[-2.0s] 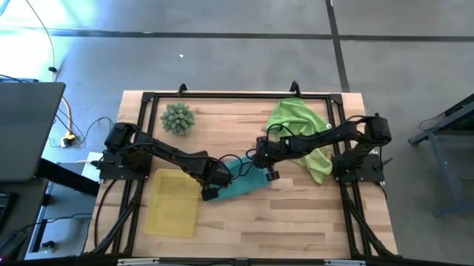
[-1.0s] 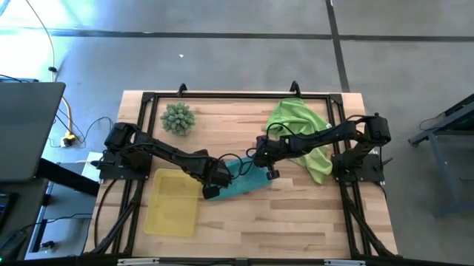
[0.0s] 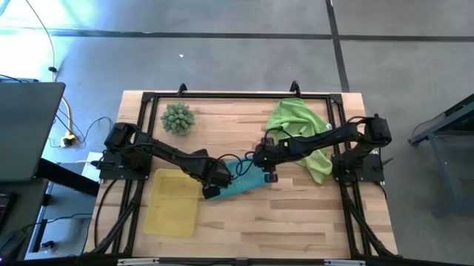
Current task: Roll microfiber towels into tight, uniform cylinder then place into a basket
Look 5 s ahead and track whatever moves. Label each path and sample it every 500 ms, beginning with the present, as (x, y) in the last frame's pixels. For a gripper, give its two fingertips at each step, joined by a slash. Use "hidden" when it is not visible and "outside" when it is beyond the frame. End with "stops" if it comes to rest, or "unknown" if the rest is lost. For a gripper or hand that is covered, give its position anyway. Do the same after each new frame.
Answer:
teal microfiber towel: (238, 178) (241, 174) (247, 160) (249, 159) (256, 156) stops
robot's left gripper: (209, 172)/(210, 175) (211, 168)/(213, 175) (215, 168)/(215, 174) (216, 164)/(216, 169) (220, 176)/(219, 180) (231, 173)/(228, 179) (234, 171)/(228, 176) (239, 173)/(234, 178) (237, 180)/(232, 185) stops
robot's right gripper: (258, 166)/(258, 161) (259, 161)/(258, 156) (261, 153)/(262, 148) (268, 160)/(271, 156) (272, 145)/(272, 140) (271, 163)/(271, 159) (268, 184)/(267, 177) (265, 188)/(262, 181) (263, 193)/(260, 186) (265, 192)/(263, 185) (258, 194)/(256, 187)

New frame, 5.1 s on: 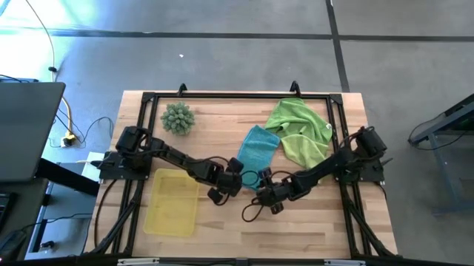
teal microfiber towel: (256, 158) (256, 158) (256, 158) (258, 157) (257, 158) (252, 163) (251, 167) stops
robot's left gripper: (236, 179)/(232, 185) (234, 177)/(230, 182) (236, 180)/(232, 184) (241, 178)/(236, 181) (243, 179)/(239, 182) (238, 188)/(238, 189) (235, 193)/(234, 194) (229, 197)/(229, 197) (232, 190)/(232, 191) (233, 183)/(233, 184) (232, 181)/(232, 182)
robot's right gripper: (258, 194)/(256, 187) (260, 192)/(259, 190) (266, 189)/(266, 189) (267, 189)/(267, 189) (267, 189)/(267, 189) (266, 187)/(266, 187) (263, 201)/(263, 201) (257, 200)/(257, 200) (259, 197)/(259, 197) (258, 195)/(258, 195) (258, 197)/(257, 193)

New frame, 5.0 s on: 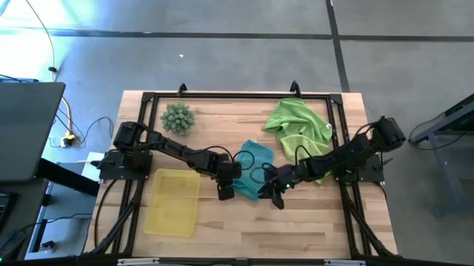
robot's left gripper: (232, 181)/(232, 181) (232, 181)/(232, 181) (226, 175)/(227, 177) (229, 189)/(227, 194) (244, 194)/(241, 200) (246, 188)/(243, 196) (244, 193)/(243, 196) (244, 194)/(243, 197) (243, 196)/(243, 200) (242, 197)/(243, 200) (241, 205)/(241, 206)
robot's right gripper: (258, 197)/(257, 193) (253, 196)/(253, 192) (254, 195)/(254, 191) (259, 200)/(258, 195) (272, 198)/(271, 194) (271, 198)/(270, 193) (269, 197)/(268, 192) (269, 207)/(267, 198) (270, 206)/(269, 197) (269, 201)/(269, 195) (269, 202)/(269, 201)

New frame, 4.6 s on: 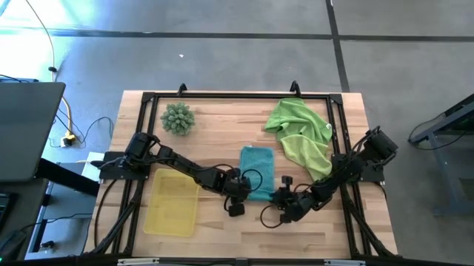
teal microfiber towel: (257, 174) (252, 179) (248, 181) (244, 179) (242, 173) (242, 172) (242, 171) (242, 171) (242, 171) stops
robot's left gripper: (242, 197)/(243, 201) (240, 206)/(240, 206) (239, 208)/(239, 209) (241, 206)/(241, 207) (236, 196)/(237, 197) (236, 193)/(236, 193) (235, 193)/(236, 193) (235, 193)/(236, 193) (236, 193)/(236, 193) (236, 194)/(236, 195) (227, 188)/(228, 194)
robot's right gripper: (269, 199)/(269, 195) (268, 202)/(268, 202) (263, 201)/(263, 201) (263, 195)/(263, 194) (262, 188)/(262, 188) (267, 191)/(266, 187) (268, 197)/(266, 192) (262, 191)/(260, 186) (261, 187)/(258, 180) stops

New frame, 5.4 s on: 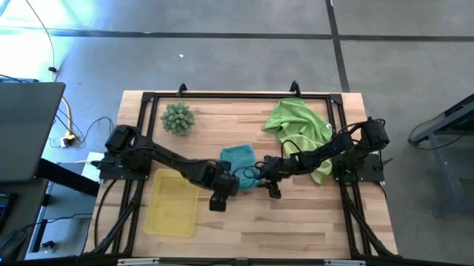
teal microfiber towel: (240, 167) (239, 162) (240, 153) (242, 139) (242, 139) (243, 139) (241, 144) (240, 146) stops
robot's left gripper: (231, 186)/(230, 193) (227, 180)/(227, 187) (229, 168)/(229, 176) (230, 158)/(230, 167) (232, 153)/(233, 161) (232, 154)/(233, 159) (233, 167)/(233, 167) (233, 166)/(233, 166) (233, 166)/(233, 166) (233, 166)/(233, 167) (226, 162)/(227, 166)
robot's right gripper: (257, 186)/(257, 179) (254, 179)/(255, 173) (252, 170)/(254, 164) (253, 156)/(255, 151) (253, 156)/(255, 151) (253, 159)/(255, 154) (254, 165)/(254, 159) (256, 167)/(255, 160) (254, 166)/(253, 159) (251, 162)/(250, 156) (250, 162)/(250, 161)

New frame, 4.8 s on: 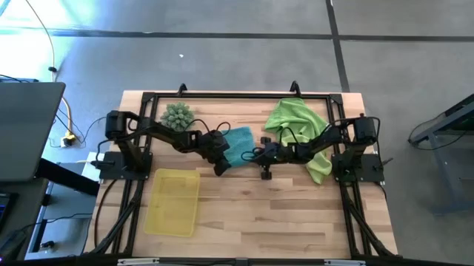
robot's left gripper: (229, 165)/(230, 167) (225, 158)/(225, 164) (229, 159)/(229, 165) (230, 160)/(230, 164) (227, 163)/(228, 163) (227, 162)/(227, 163) (227, 162)/(228, 163) (229, 160)/(230, 161) (229, 154)/(230, 158) stops

